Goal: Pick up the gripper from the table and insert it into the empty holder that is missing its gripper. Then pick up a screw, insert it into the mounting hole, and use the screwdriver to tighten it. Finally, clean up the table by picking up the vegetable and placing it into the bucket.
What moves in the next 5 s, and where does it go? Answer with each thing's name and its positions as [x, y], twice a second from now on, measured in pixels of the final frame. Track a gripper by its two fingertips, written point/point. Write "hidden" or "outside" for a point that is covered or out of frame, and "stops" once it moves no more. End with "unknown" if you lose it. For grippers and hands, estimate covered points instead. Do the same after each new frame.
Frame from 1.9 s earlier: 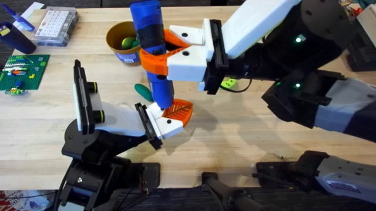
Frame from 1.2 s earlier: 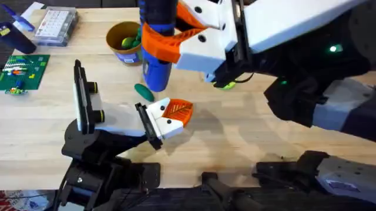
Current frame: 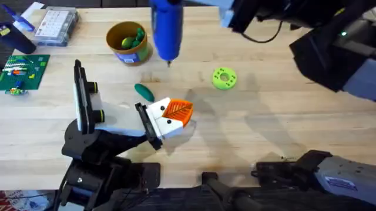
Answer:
blue electric screwdriver: [167, 3] [162, 8] [157, 18] [159, 28] [150, 36] [148, 41] [148, 44] [148, 46] stops
robot's right gripper: outside outside outside [139, 2]/[139, 2] [130, 20]/[130, 19] [130, 28]/[130, 27] [130, 33]/[130, 33] [132, 37]/[132, 37] stops

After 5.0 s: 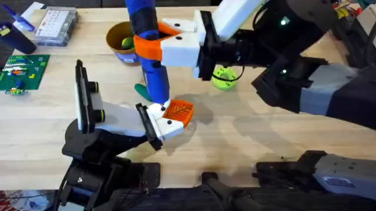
blue electric screwdriver: [149, 47] [148, 49] [148, 50] [148, 50] [148, 49] [148, 49] [147, 50] [147, 50] [158, 50] [163, 54] [160, 46]
robot's right gripper: [133, 39]/[133, 38] [132, 46]/[133, 45] [132, 50]/[132, 49] [129, 52]/[129, 51] [128, 51]/[128, 50] [131, 46]/[131, 45] [132, 48]/[132, 48] [131, 48]/[131, 48] [143, 49]/[143, 49] [146, 55]/[146, 54] [144, 42]/[143, 41]

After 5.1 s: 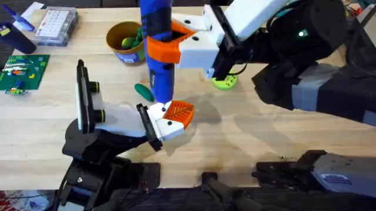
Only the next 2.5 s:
blue electric screwdriver: [159, 45] [154, 46] [156, 47] [156, 46] [168, 32] [177, 21]
robot's right gripper: [142, 37]/[142, 37] [138, 39]/[138, 39] [139, 42]/[139, 41] [141, 42]/[141, 42] [141, 42]/[141, 42] outside

